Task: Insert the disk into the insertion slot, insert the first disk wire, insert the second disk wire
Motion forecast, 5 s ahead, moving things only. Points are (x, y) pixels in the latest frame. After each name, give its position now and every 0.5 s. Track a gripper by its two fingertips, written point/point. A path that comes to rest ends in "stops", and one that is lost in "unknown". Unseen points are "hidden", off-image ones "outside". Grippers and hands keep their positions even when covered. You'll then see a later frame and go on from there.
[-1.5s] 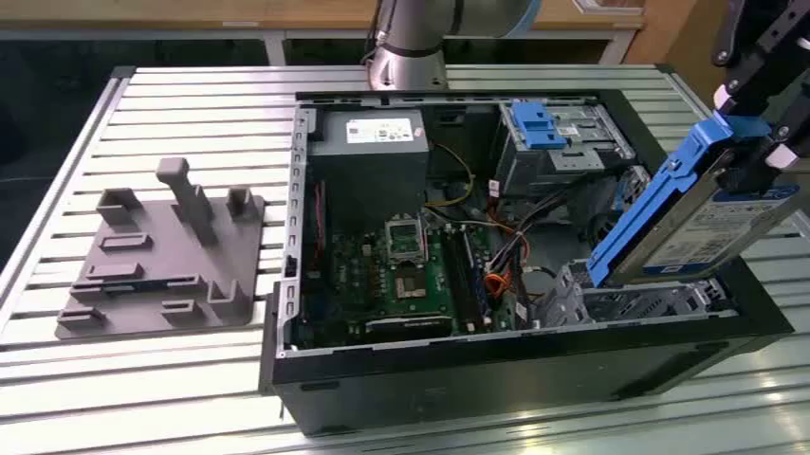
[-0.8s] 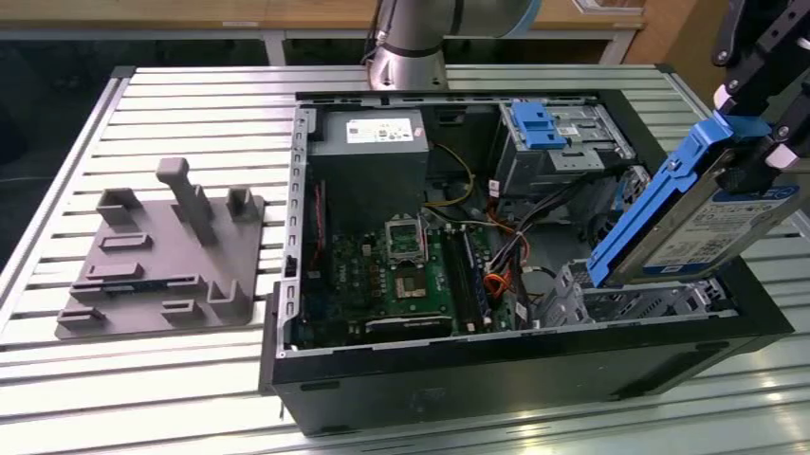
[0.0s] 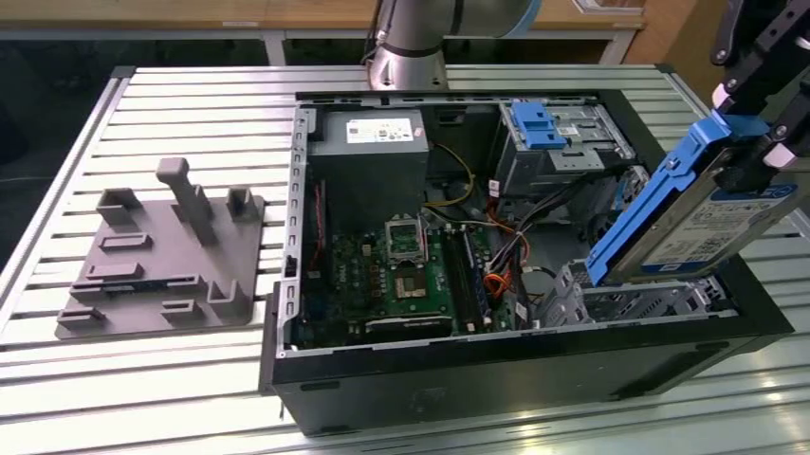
hard disk in blue caddy: (711, 203) (708, 198) (704, 193) (701, 188) (703, 187) (709, 187) stops
gripper: (704, 150)/(730, 180) (700, 145)/(724, 175) (695, 138)/(718, 169) (693, 135)/(715, 166) (695, 135)/(717, 166) (707, 136)/(729, 167) (715, 137)/(738, 167) (715, 137)/(738, 167) (712, 135)/(735, 166) stops

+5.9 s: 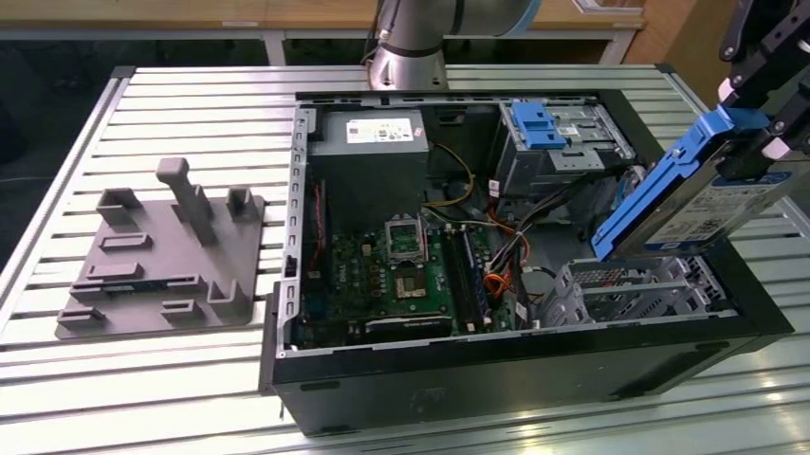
hard disk in blue caddy: (714, 188) (711, 190) (709, 192) (706, 196) (704, 198) (702, 200) (700, 202) (698, 204) stops
gripper: (707, 140)/(729, 169) (705, 141)/(726, 171) (702, 144)/(724, 174) (699, 148)/(721, 177) (697, 151)/(717, 181) (694, 155)/(715, 184) (692, 157)/(713, 187) (690, 160)/(711, 189) (689, 162)/(709, 191) stops

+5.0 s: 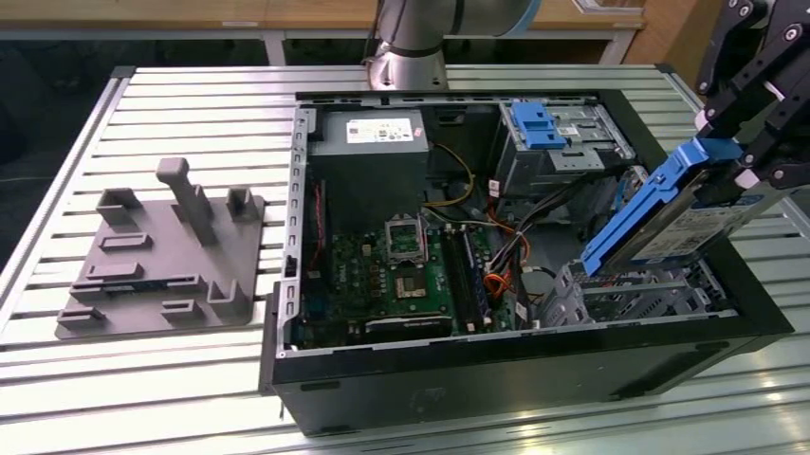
hard disk in blue caddy: (695, 209) (693, 210) (692, 212) (690, 213) (689, 215) (688, 217) (686, 218) (684, 220) (682, 222) stops
gripper: (686, 166)/(706, 195) (685, 168)/(705, 197) (683, 169)/(703, 198) (682, 171)/(702, 200) (681, 173)/(701, 202) (680, 175)/(699, 204) (678, 177)/(697, 206) (676, 180)/(694, 209) (673, 183)/(692, 212) (671, 186)/(689, 215) (668, 188)/(686, 217)

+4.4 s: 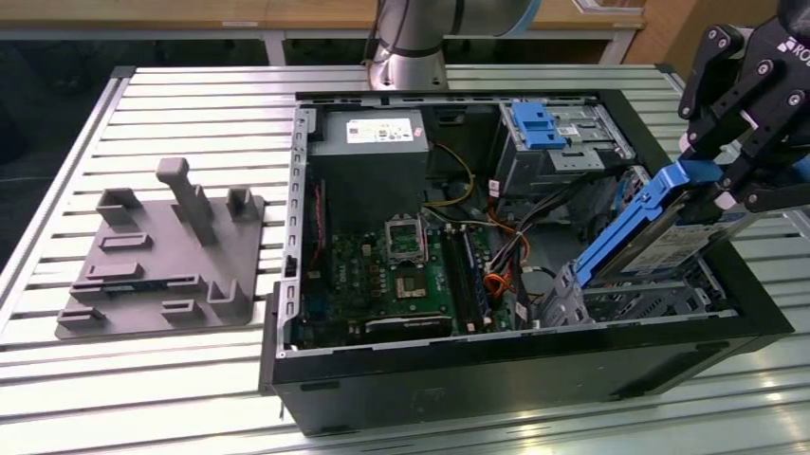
hard disk in blue caddy: (681, 224) (679, 225) (676, 227) (673, 230) (671, 233) (666, 237) (659, 243) (647, 255) (636, 267) (627, 276) (618, 286)
gripper: (671, 186)/(689, 214) (669, 188)/(687, 217) (667, 190)/(684, 219) (664, 194)/(681, 222) (660, 199)/(677, 227) (656, 205)/(672, 233) (650, 211)/(666, 239) (645, 218)/(661, 246) (643, 216)/(662, 251) stops

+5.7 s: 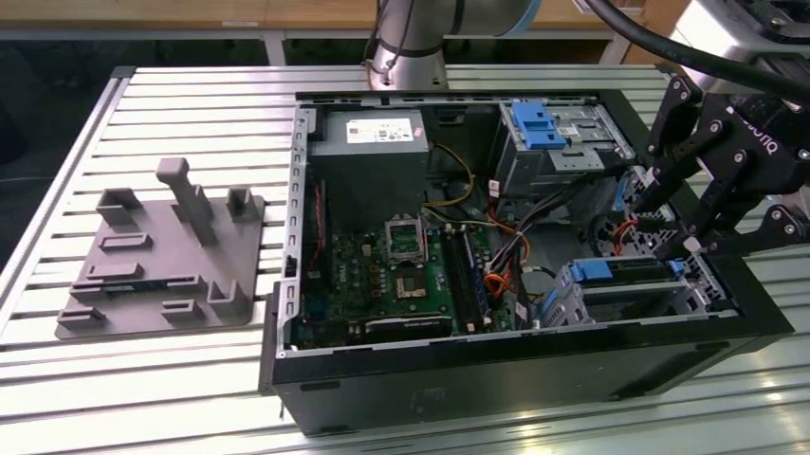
gripper: (641, 212)/(664, 254) (642, 215)/(666, 256) (642, 214)/(667, 255) (642, 206)/(666, 245) (650, 206)/(675, 243) (663, 217)/(692, 254) (665, 212)/(695, 247) (664, 199)/(691, 231) (661, 193)/(688, 223) (663, 195)/(689, 226) (664, 199)/(689, 229)

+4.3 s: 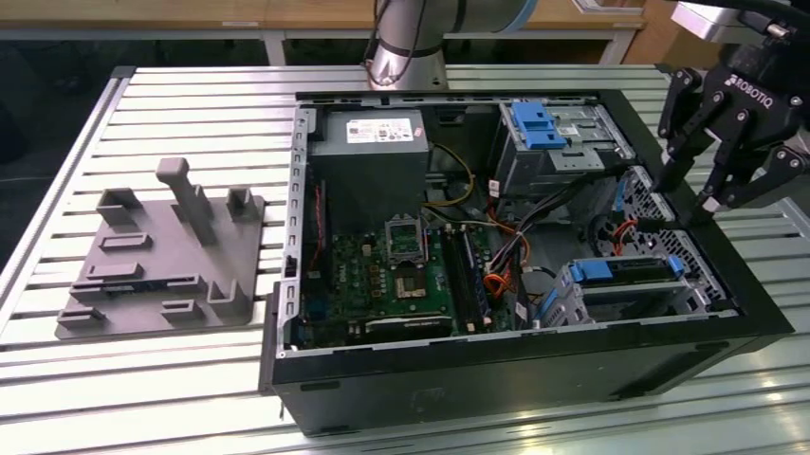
gripper: (661, 194)/(687, 225) (665, 198)/(690, 228) (663, 201)/(687, 231) (654, 193)/(675, 221) (649, 196)/(670, 223) (647, 200)/(668, 226) (649, 207)/(662, 224) (649, 209)/(662, 226) (648, 212)/(661, 229) stops

